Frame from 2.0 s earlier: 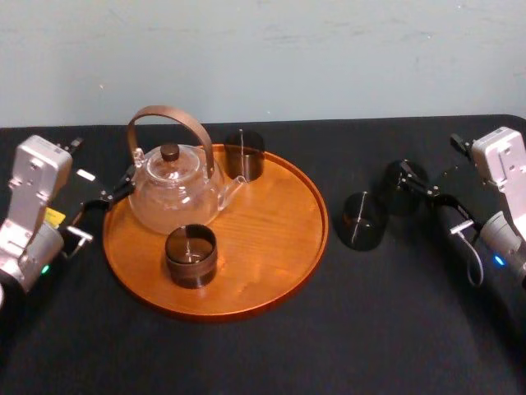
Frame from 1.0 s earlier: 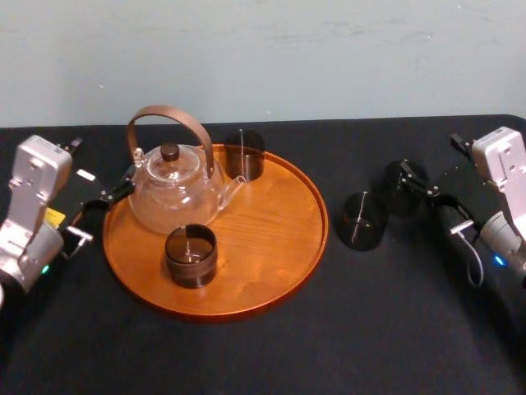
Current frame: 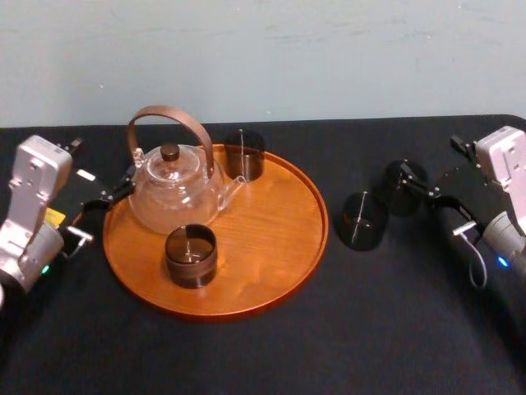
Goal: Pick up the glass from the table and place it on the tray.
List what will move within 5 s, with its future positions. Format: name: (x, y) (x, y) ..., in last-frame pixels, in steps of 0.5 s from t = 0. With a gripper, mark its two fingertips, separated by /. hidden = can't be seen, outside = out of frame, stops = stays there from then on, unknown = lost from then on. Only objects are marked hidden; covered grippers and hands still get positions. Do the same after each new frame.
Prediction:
robot's right gripper: (405, 161)/(452, 136) (394, 180)/(439, 153) (379, 210)/(423, 182) (366, 226)/(407, 198) (366, 233)/(407, 209) (357, 236)/(395, 213) (351, 228)/(389, 205) (346, 221)/(383, 200) (337, 221)/(373, 199) stops

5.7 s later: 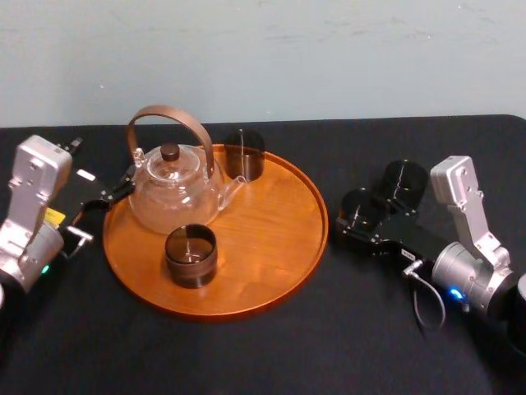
smoky glass cup: (362, 217) (360, 208) (348, 206) (322, 211) (292, 222) (273, 231) (265, 239) (262, 246) (260, 251) stops
robot's right gripper: (339, 216)/(372, 196) (336, 209)/(370, 186) (324, 208)/(358, 183) (301, 212)/(333, 185) (269, 226)/(300, 197) (248, 236)/(279, 206) (241, 245)/(270, 214) (238, 251)/(268, 221) (236, 256)/(265, 226) (235, 258)/(264, 229) (235, 263)/(264, 233)

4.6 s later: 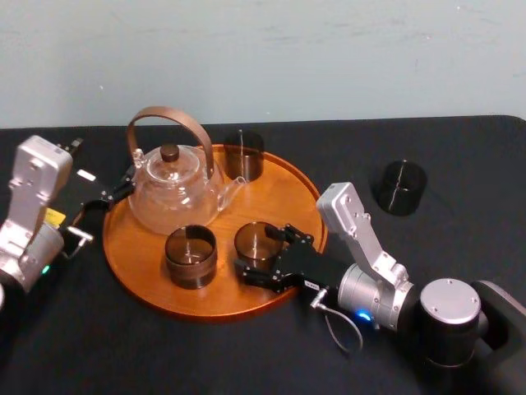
robot's right gripper: (235, 259)/(264, 230) (234, 265)/(266, 233) (241, 250)/(274, 216) (246, 247)/(280, 211) (279, 237)/(315, 205) (327, 232)/(364, 204) (360, 234)/(399, 211) (400, 215)/(440, 198) (407, 192)/(447, 178) (393, 186)/(432, 172) (389, 187)/(427, 173)

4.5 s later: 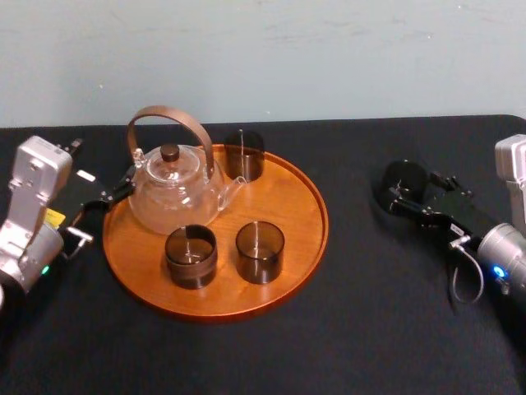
smoky glass cup: (404, 188) (400, 187) (400, 187) (401, 186) (401, 185) (399, 185) (398, 184) (393, 178) (376, 172) (352, 172) (329, 175)
robot's right gripper: (393, 186)/(432, 172) (389, 187)/(427, 173) (390, 185)/(429, 172) (389, 179)/(427, 167) (379, 176)/(416, 164) (375, 177)/(412, 164) (377, 176)/(410, 165) (373, 173)/(407, 160) (356, 168)/(389, 151) (330, 168)/(361, 149) (305, 174)/(335, 153)

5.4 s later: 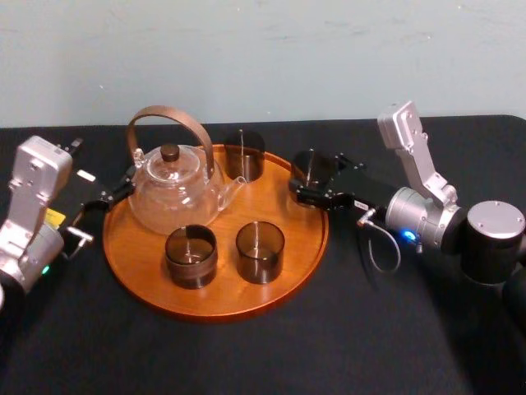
smoky glass cup: (311, 179) (300, 181) (288, 183) (284, 187) (282, 190) (283, 192) stops
robot's right gripper: (290, 176)/(319, 154) (275, 178)/(303, 156) (267, 181)/(295, 159) (263, 184)/(290, 162) (261, 189)/(288, 167) (262, 191)/(290, 169) (262, 192)/(291, 168) (263, 190)/(294, 165) (276, 172)/(309, 146) (313, 156)/(349, 131) (349, 159)/(386, 136)

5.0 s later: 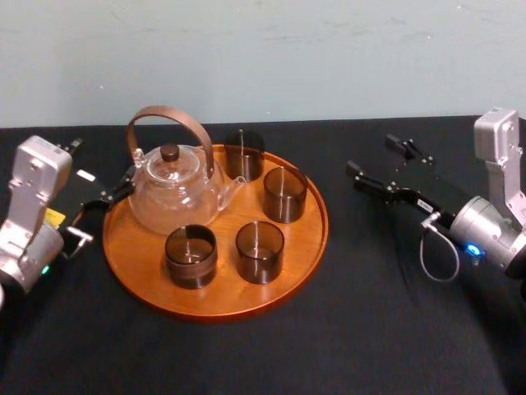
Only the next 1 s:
robot's right gripper: (349, 159)/(386, 136) (359, 163)/(397, 142) (376, 175)/(415, 158)

